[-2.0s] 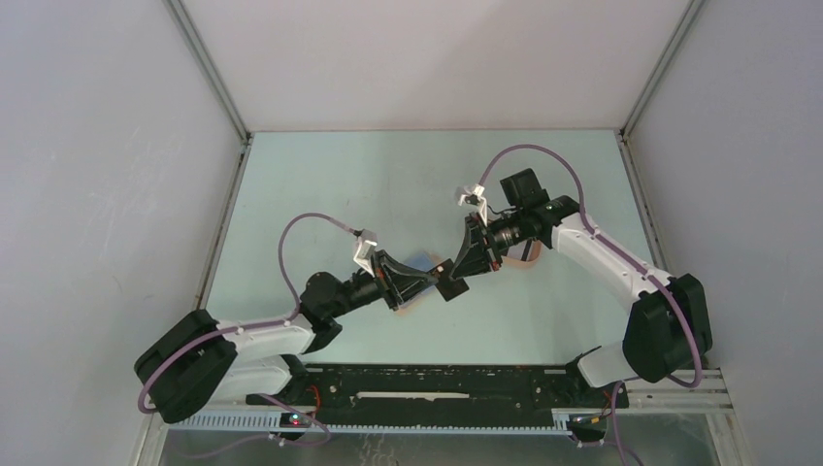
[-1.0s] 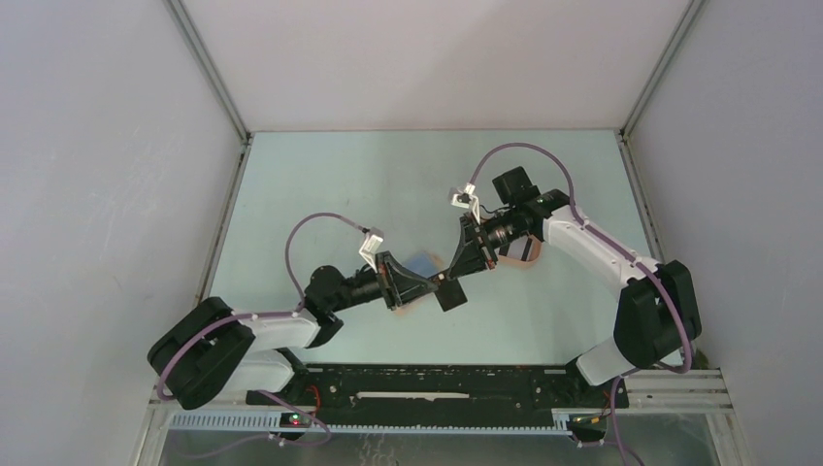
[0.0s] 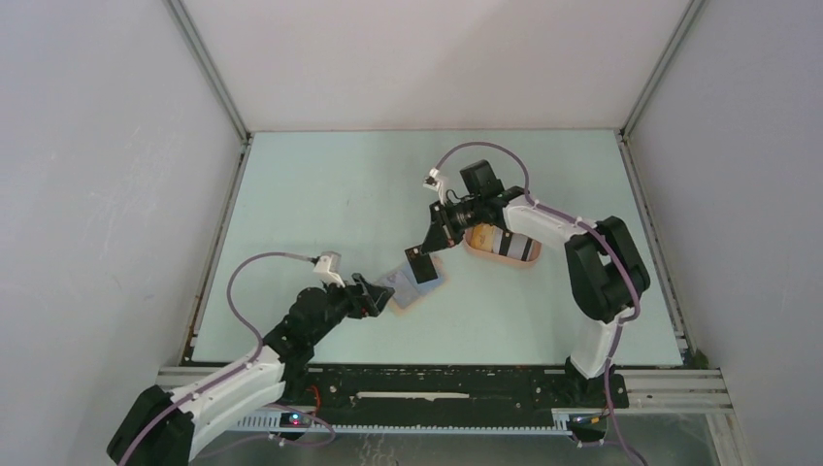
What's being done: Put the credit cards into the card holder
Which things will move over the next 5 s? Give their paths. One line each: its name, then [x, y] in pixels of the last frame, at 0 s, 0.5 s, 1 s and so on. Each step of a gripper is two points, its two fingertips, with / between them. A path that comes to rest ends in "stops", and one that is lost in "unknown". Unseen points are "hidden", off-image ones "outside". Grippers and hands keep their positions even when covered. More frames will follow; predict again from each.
robot's left gripper: [370, 289]/[391, 289] [374, 295]/[389, 291] [382, 289]/[391, 287] [385, 283]/[394, 282] stops

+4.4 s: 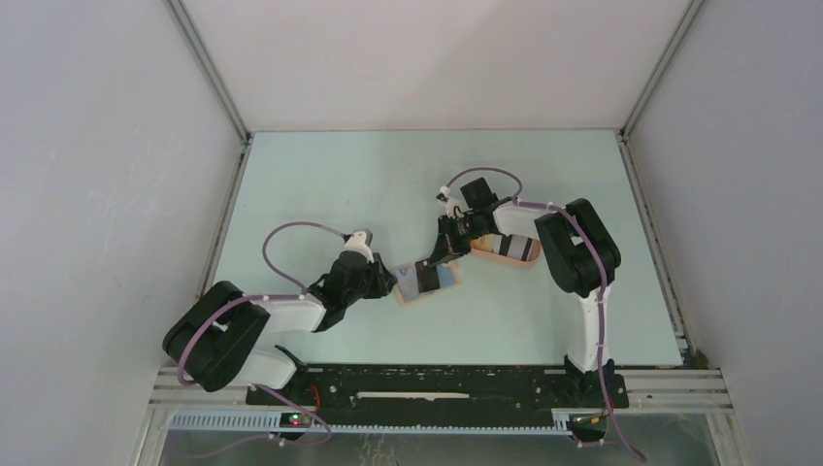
robot's left gripper: [389, 279]/[395, 279] [389, 279]/[395, 279] [391, 278]/[396, 277] [392, 277]/[397, 277] [392, 278]/[398, 278] [390, 283]/[400, 283] [384, 289]/[396, 289] [388, 290]/[396, 290] [393, 290]/[398, 290] [400, 291]/[402, 291] [403, 292]/[404, 292]
robot's right gripper: [430, 265]/[430, 265] [427, 266]/[427, 266] [422, 269]/[422, 269] [421, 270]/[424, 270] [417, 274]/[424, 272] [413, 278]/[424, 272] [418, 280]/[431, 270] [421, 275]/[433, 266] [437, 269]/[437, 269] [433, 279]/[433, 279] [424, 284]/[424, 284]

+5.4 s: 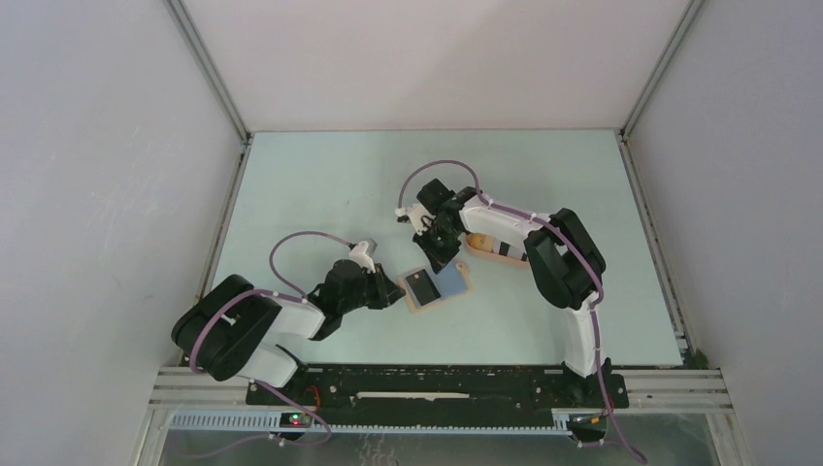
robot's left gripper: [403, 292]/[404, 292] [403, 292]/[404, 292] [403, 292]/[404, 292] [402, 292]/[404, 292] [402, 292]/[404, 292] [402, 292]/[404, 292] [395, 293]/[402, 292] [378, 230]/[402, 229] [366, 194]/[387, 181] [359, 196]/[380, 183] [358, 215]/[386, 219]
robot's right gripper: [436, 272]/[436, 272] [431, 279]/[431, 279] [430, 282]/[430, 282] [427, 287]/[427, 287] [435, 285]/[435, 285] [433, 290]/[434, 287] [434, 286]/[437, 283] [445, 262]/[449, 255] [479, 238]/[484, 231] [478, 238]/[483, 231] [494, 227]/[505, 213]

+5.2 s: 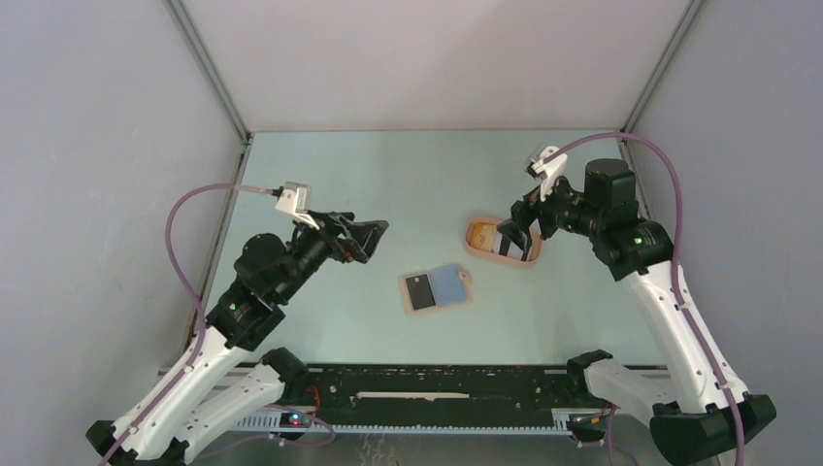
robot's left gripper: [356, 214]/[386, 221] [392, 224]/[417, 237] [397, 231]/[421, 243] [403, 233]/[427, 244] [402, 229]/[426, 240] [410, 235]/[431, 245] stops
robot's right gripper: [499, 225]/[523, 199] [498, 230]/[518, 222] [503, 227]/[519, 219] [499, 225]/[510, 228] [498, 234]/[506, 239] [487, 233]/[495, 238] [483, 230]/[490, 236] [478, 231]/[483, 236] [471, 232]/[478, 238] [476, 231]/[483, 236] [484, 229]/[489, 235]

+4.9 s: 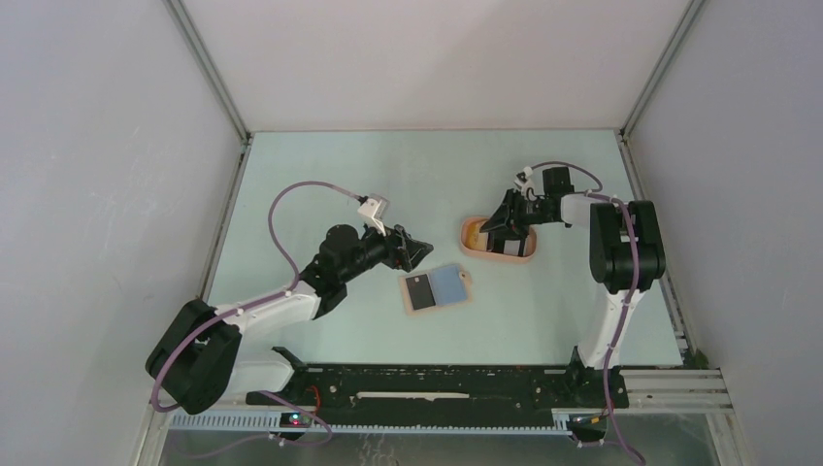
black credit card: [498, 239] [498, 237] [500, 234] [505, 221] [484, 236] [469, 252] [463, 262] [461, 266] [448, 264] [427, 267] [420, 272]
robot's left gripper: [411, 236]/[431, 246] [411, 236]/[431, 245] [408, 239]/[428, 248] [407, 238]/[426, 248] [412, 241]/[423, 256] [426, 247]/[431, 260] [440, 249]/[443, 258] [451, 254]/[451, 254] [435, 248]/[435, 248] [413, 255]/[413, 255] [408, 260]/[408, 260]
robot's right gripper: [482, 229]/[488, 235] [490, 233]/[491, 234] [504, 232]/[504, 232] [512, 224]/[512, 224] [479, 237]/[479, 237] [472, 252]/[472, 252] [464, 261]/[464, 261] [461, 264]/[461, 264] [463, 268]/[462, 260] [458, 264]/[459, 263] [450, 284]/[450, 284]

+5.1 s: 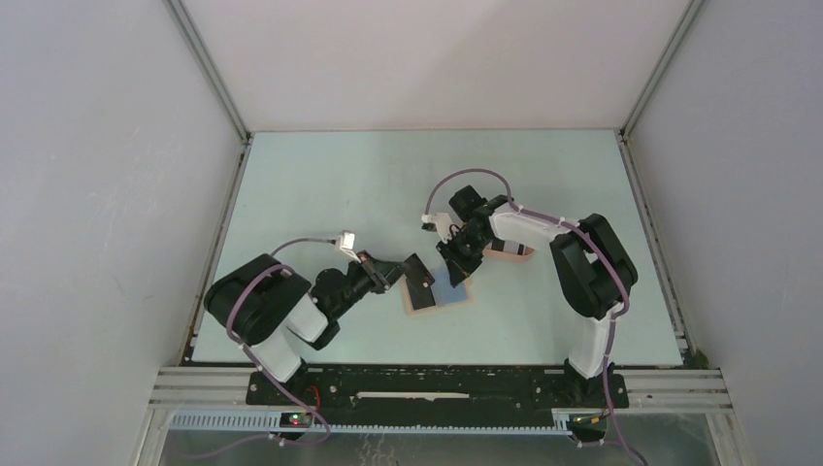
black credit card: [418, 273] [419, 279] [419, 283] [424, 286] [427, 288] [430, 289] [433, 290] [436, 291] [440, 291] stops
robot's left gripper: [408, 263]/[408, 263] [409, 269]/[409, 269] [410, 274]/[410, 274] [411, 278]/[411, 278] [416, 278]/[416, 278] [418, 280]/[418, 280] [421, 280]/[421, 280] [426, 281]/[426, 281] [430, 281]/[430, 281] stops

